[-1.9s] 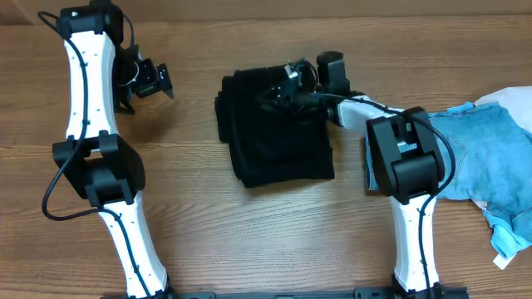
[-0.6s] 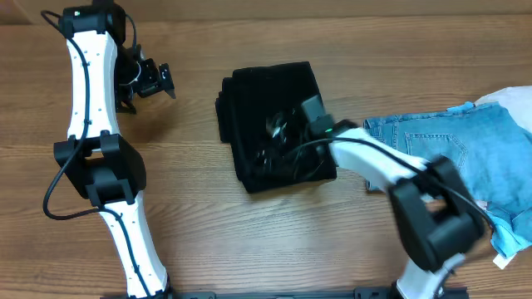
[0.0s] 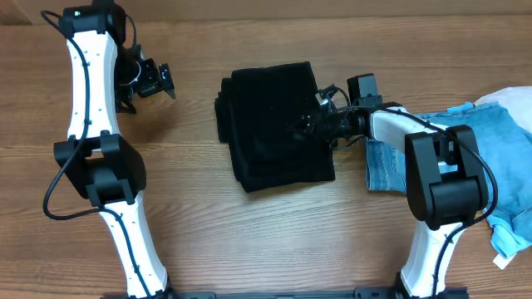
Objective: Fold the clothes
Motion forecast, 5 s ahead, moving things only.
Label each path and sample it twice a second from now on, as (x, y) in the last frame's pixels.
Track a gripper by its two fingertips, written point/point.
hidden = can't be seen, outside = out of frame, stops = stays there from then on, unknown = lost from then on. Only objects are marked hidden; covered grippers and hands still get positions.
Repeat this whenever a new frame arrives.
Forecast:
folded black garment: (275, 126) (275, 126) (228, 120) (180, 114) (137, 121) (120, 126) (120, 126) (103, 113) (76, 90) stops
robot's left gripper: (137, 112)/(174, 96) (225, 99)/(236, 98) (280, 118)/(280, 118) (209, 107)/(209, 107) (107, 126)/(107, 126) (214, 111)/(214, 111) (184, 158)/(184, 158) (130, 149)/(132, 149) (105, 107)/(109, 106) (58, 157)/(58, 157) (64, 159)/(64, 159)
robot's right gripper: (289, 133)/(295, 139) (347, 107)/(362, 114) (384, 114)/(395, 120) (384, 120)/(394, 126) (384, 121)/(394, 127) (382, 122)/(392, 128) (382, 121)/(392, 127) (382, 121)/(392, 127) (383, 125)/(393, 131) (383, 128)/(393, 134) (383, 133)/(393, 139)

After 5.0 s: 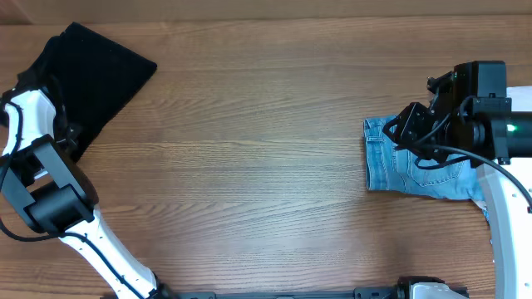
folded black garment: (76, 90) (82, 81) (86, 78) (87, 78) (87, 78) (87, 78) (84, 79) (68, 84) (60, 87) stops
robot's left gripper: (64, 159)/(64, 159) (91, 145)/(92, 145) (162, 121)/(162, 121) (165, 80)/(165, 80) (129, 22)/(129, 22) (152, 58)/(153, 58) (144, 56)/(144, 56) (114, 53)/(114, 53) (61, 47)/(61, 47) (45, 155)/(46, 155) (50, 156)/(50, 156)

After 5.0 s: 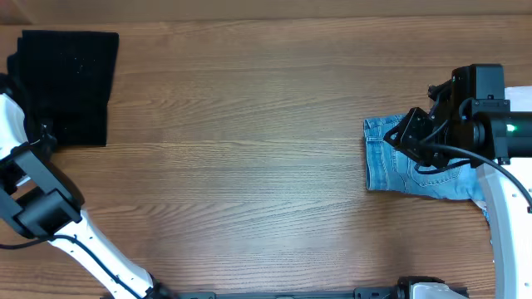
folded black garment: (60, 87) (63, 78) (66, 72) stops
robot's left gripper: (50, 156)/(50, 156) (59, 146)/(59, 146) (77, 122)/(77, 122) (52, 138)/(52, 137) (40, 131)/(41, 128) (27, 115)/(28, 113) (39, 45)/(49, 4) (97, 52)/(145, 69) (78, 132)/(156, 180) (94, 55)/(151, 40) (97, 47)/(152, 32)
robot's right gripper: (384, 141)/(393, 147) (384, 144)/(393, 150) (384, 145)/(393, 151) (384, 146)/(393, 152) (386, 148)/(395, 155) (389, 143)/(397, 148) (381, 140)/(423, 162) (415, 222)/(464, 230) (423, 257)/(474, 258) stops

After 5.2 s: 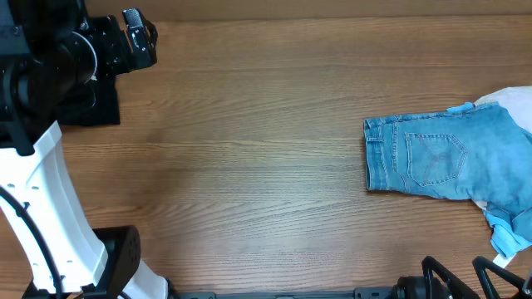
robot's left gripper: (97, 47)/(152, 32) (153, 26)/(213, 40) (160, 78)/(212, 97) (130, 163)/(179, 167) (130, 163)/(179, 167) (135, 175)/(180, 174) (132, 177)/(177, 174) stops
robot's right gripper: (423, 257)/(474, 258) (423, 257)/(474, 258) (423, 257)/(474, 258) (423, 257)/(474, 258) (423, 257)/(474, 258) (423, 257)/(474, 258) (423, 257)/(474, 258) (423, 257)/(474, 258) (419, 186)/(472, 186) (389, 168)/(435, 162) (378, 168)/(418, 164)

